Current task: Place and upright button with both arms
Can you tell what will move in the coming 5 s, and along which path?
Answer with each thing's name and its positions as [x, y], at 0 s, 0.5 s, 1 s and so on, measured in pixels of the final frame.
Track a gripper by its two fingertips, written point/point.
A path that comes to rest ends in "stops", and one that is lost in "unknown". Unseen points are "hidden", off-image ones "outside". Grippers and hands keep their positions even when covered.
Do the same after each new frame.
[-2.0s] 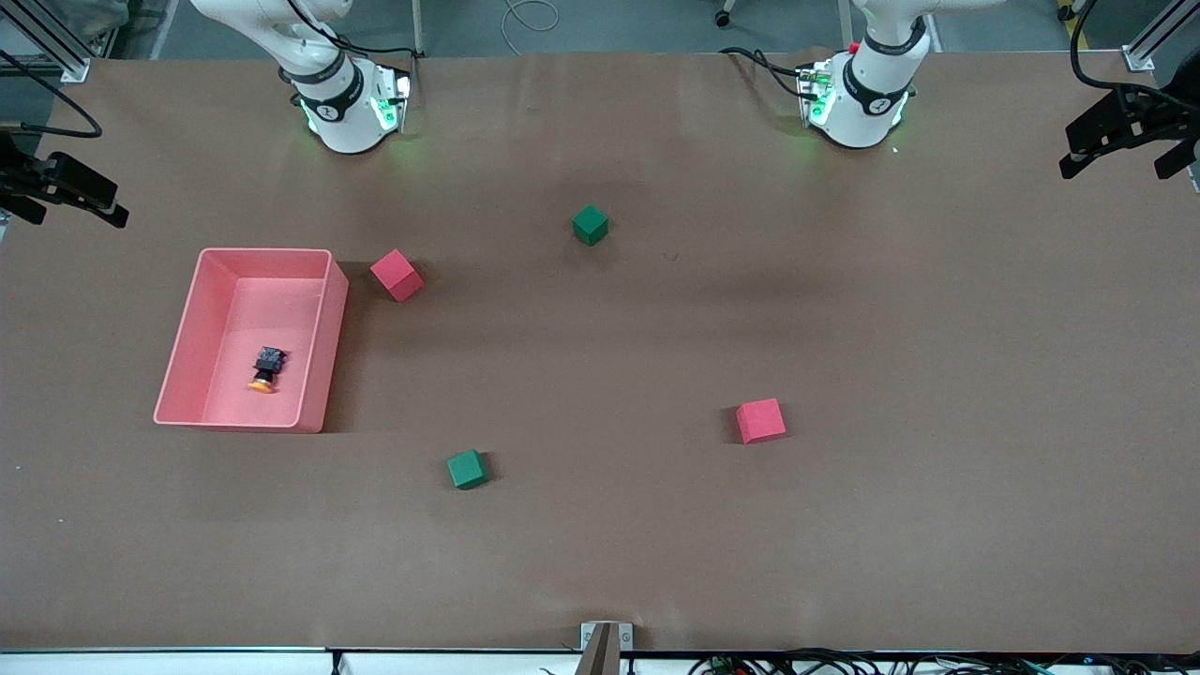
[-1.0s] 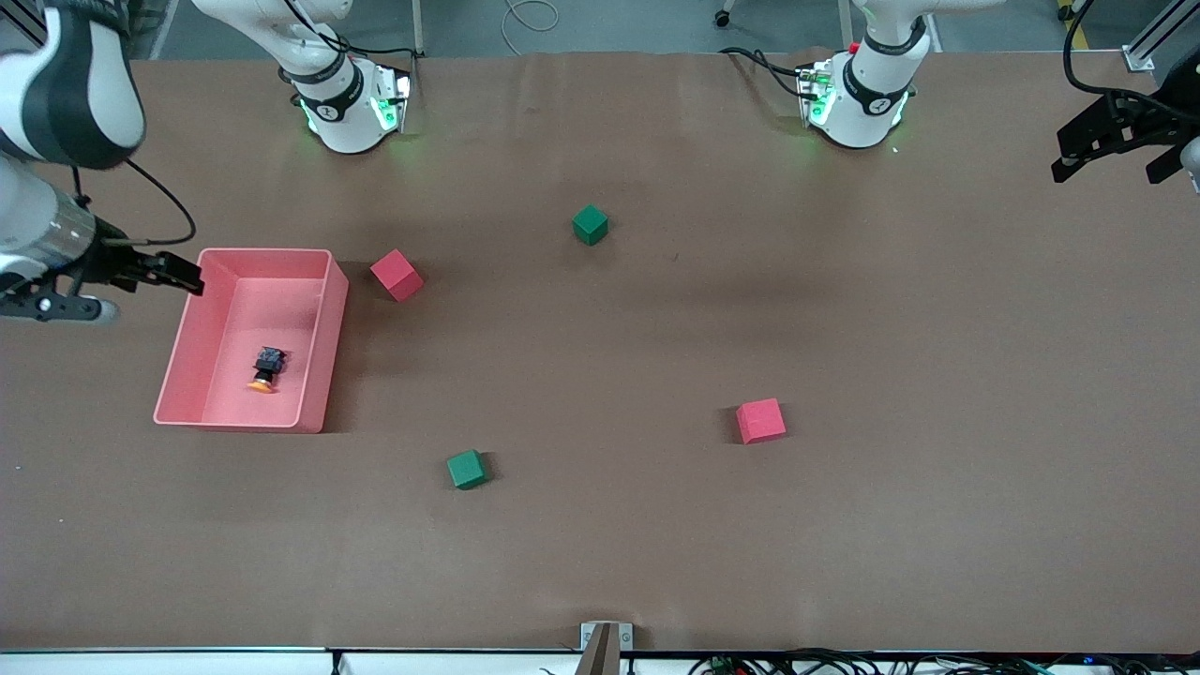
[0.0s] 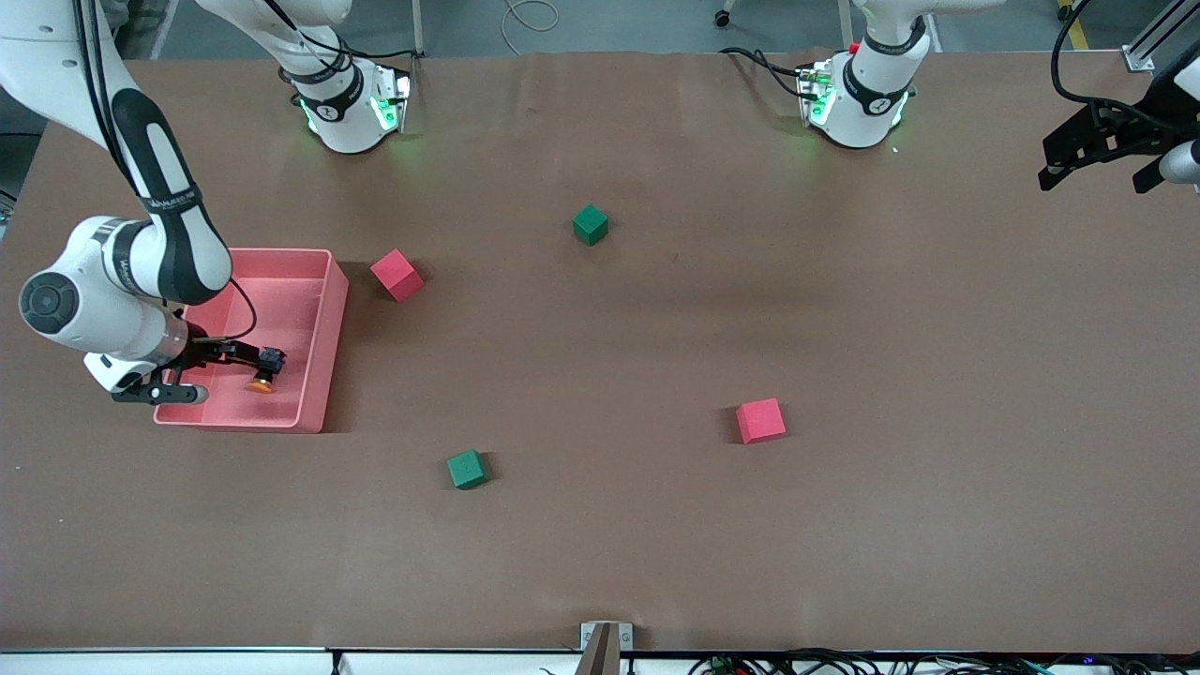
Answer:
black push button with orange cap: [266, 369] [264, 369] [261, 371] [262, 371] [263, 371] [263, 371] [262, 363] [244, 341] [409, 330] [532, 338] [582, 352]
robot's left gripper: [1045, 185]/[1132, 187] [1047, 189]/[1135, 191] [1045, 194]/[1132, 196] [1044, 194]/[1130, 196] [1042, 196]/[1128, 198] [1041, 196]/[1127, 199] [1040, 197]/[1127, 199] [1040, 198]/[1126, 200] [1040, 198]/[1126, 201] [1031, 216]/[1116, 219] [1026, 221]/[1110, 224]
robot's right gripper: [203, 361]/[252, 361] [226, 371]/[271, 370] [231, 373]/[272, 372] [219, 372]/[262, 370] [232, 373]/[273, 372] [241, 378]/[277, 377] [252, 372]/[269, 371] [230, 351]/[250, 349] [391, 331]/[412, 334] [535, 334]/[554, 337] [577, 353]/[595, 353]

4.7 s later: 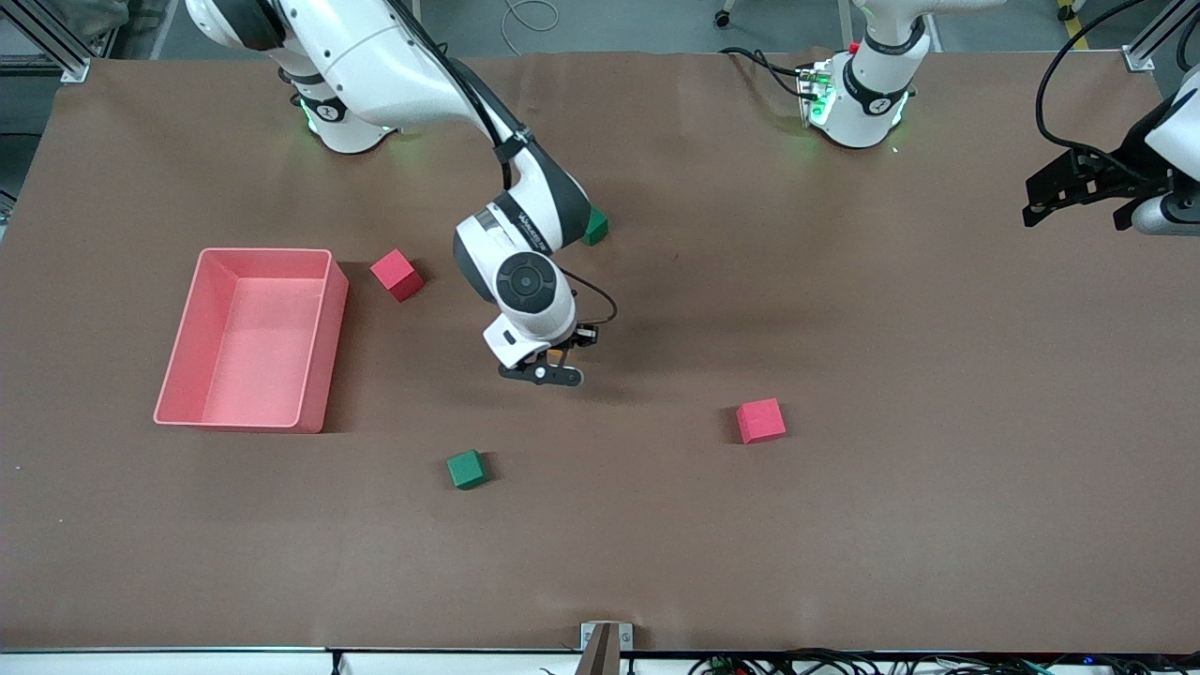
black push button with orange cap: [561, 345] [595, 356] [602, 356] [602, 356] [602, 356] [602, 356] [602, 356] hidden hidden hidden hidden
robot's left gripper: [1029, 220]/[1113, 223] [1018, 222]/[1102, 226] [982, 253]/[1061, 258] [858, 316]/[926, 319] [752, 352]/[811, 352] [677, 362]/[731, 359] [624, 345]/[676, 346] [599, 354]/[650, 354] [579, 358]/[629, 358] [577, 361]/[625, 362] [582, 366]/[615, 366]
robot's right gripper: [552, 340]/[570, 342] [584, 360]/[602, 359] [581, 365]/[624, 360] [476, 356]/[535, 360] [276, 299]/[346, 311] [58, 263]/[133, 275] [13, 241]/[90, 252] [49, 261]/[122, 267] [12, 257]/[87, 259] [15, 264]/[91, 265] [22, 261]/[97, 262]

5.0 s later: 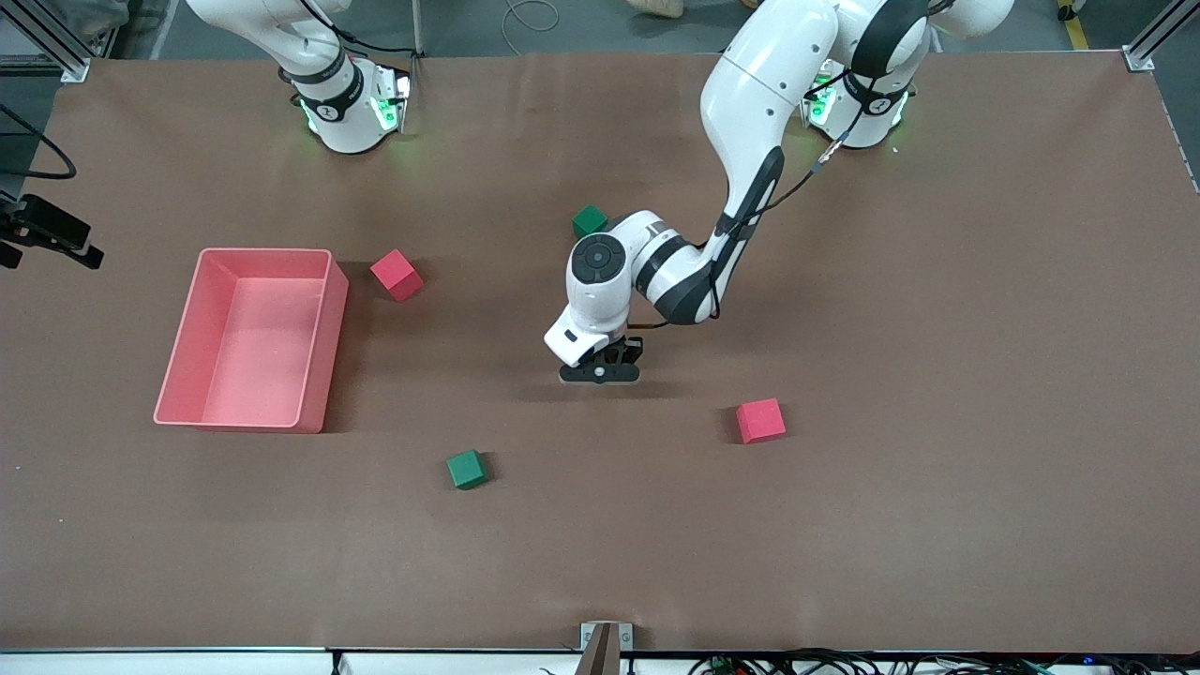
robot's left gripper: [583, 366]/[613, 366] [590, 368]/[607, 368] [593, 370]/[611, 368] [628, 375]/[646, 368] [698, 361]/[715, 348] [814, 365]/[826, 348] [918, 382]/[923, 363] [964, 402]/[966, 383] [1004, 399]/[1004, 379] [994, 387]/[994, 369] [995, 387]/[995, 368]
robot's right gripper: [21, 261]/[97, 262] [11, 259]/[89, 261] [3, 259]/[83, 261] [4, 260]/[85, 262] [6, 267]/[87, 268] [10, 267]/[90, 268] [10, 266]/[90, 268] [6, 270]/[87, 271] outside/[81, 278] [3, 277]/[85, 278] [19, 281]/[100, 280]

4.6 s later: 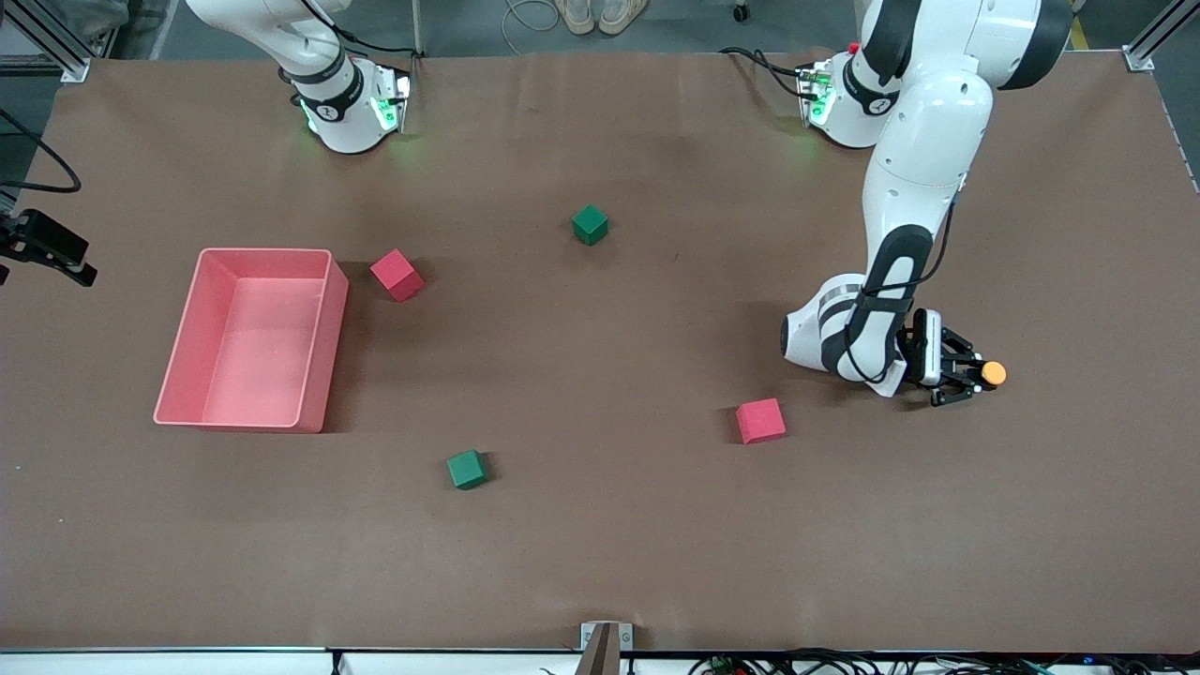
robot's left gripper: [995, 386]/[995, 368] [994, 386]/[994, 368] [991, 385]/[991, 367] [987, 392]/[987, 362] [982, 401]/[982, 353] [987, 398]/[987, 349] [990, 399]/[991, 349] [1002, 400]/[1007, 343] [994, 405]/[1016, 347] [986, 395]/[1033, 344] [974, 378]/[1033, 342]
robot's right gripper: [7, 278]/[89, 279] [27, 281]/[109, 279] [35, 282]/[116, 279] [45, 286]/[125, 284] [49, 288]/[129, 286] [61, 291]/[140, 287] [71, 294]/[150, 289] [76, 296]/[154, 290] [75, 296]/[154, 290] [84, 296]/[162, 290] [97, 293]/[176, 285]

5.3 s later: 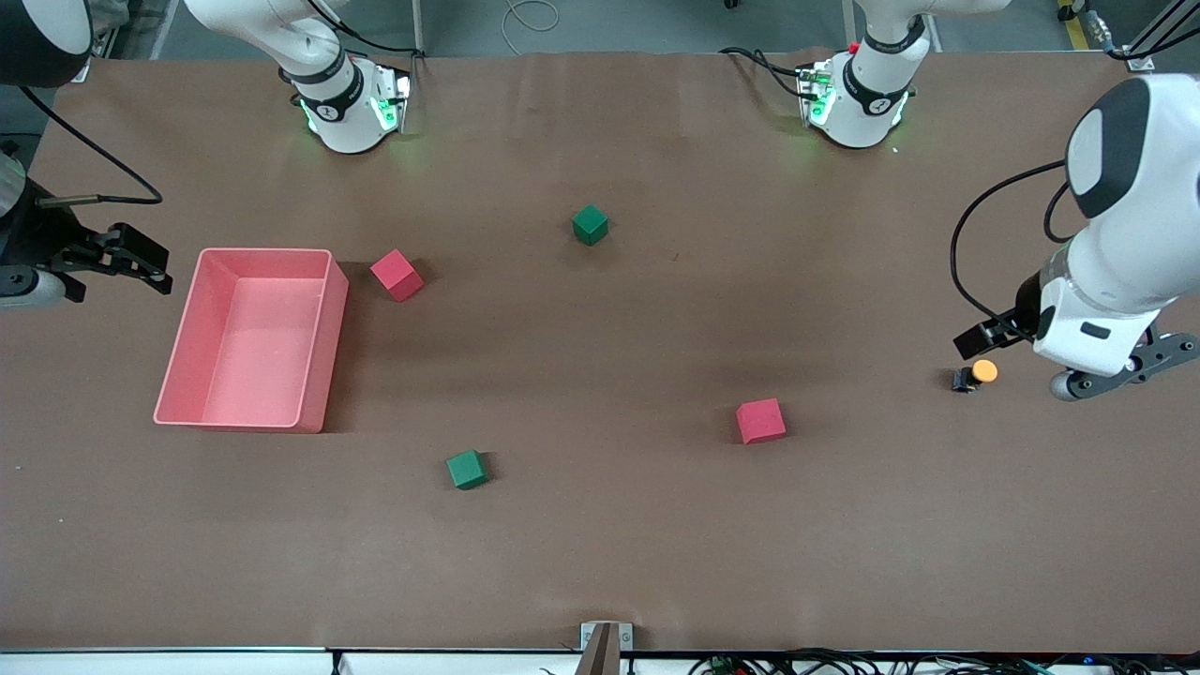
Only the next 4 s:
robot's left gripper: [967, 353]/[1033, 327] [973, 337]/[1043, 323] [1015, 311]/[1087, 307] [1022, 250]/[1098, 249] [1029, 213]/[1110, 211] [1033, 209]/[1119, 209] [1044, 216]/[1132, 218] stops
robot's right gripper: [86, 294]/[166, 287] [67, 296]/[148, 290] [58, 292]/[139, 288] stops

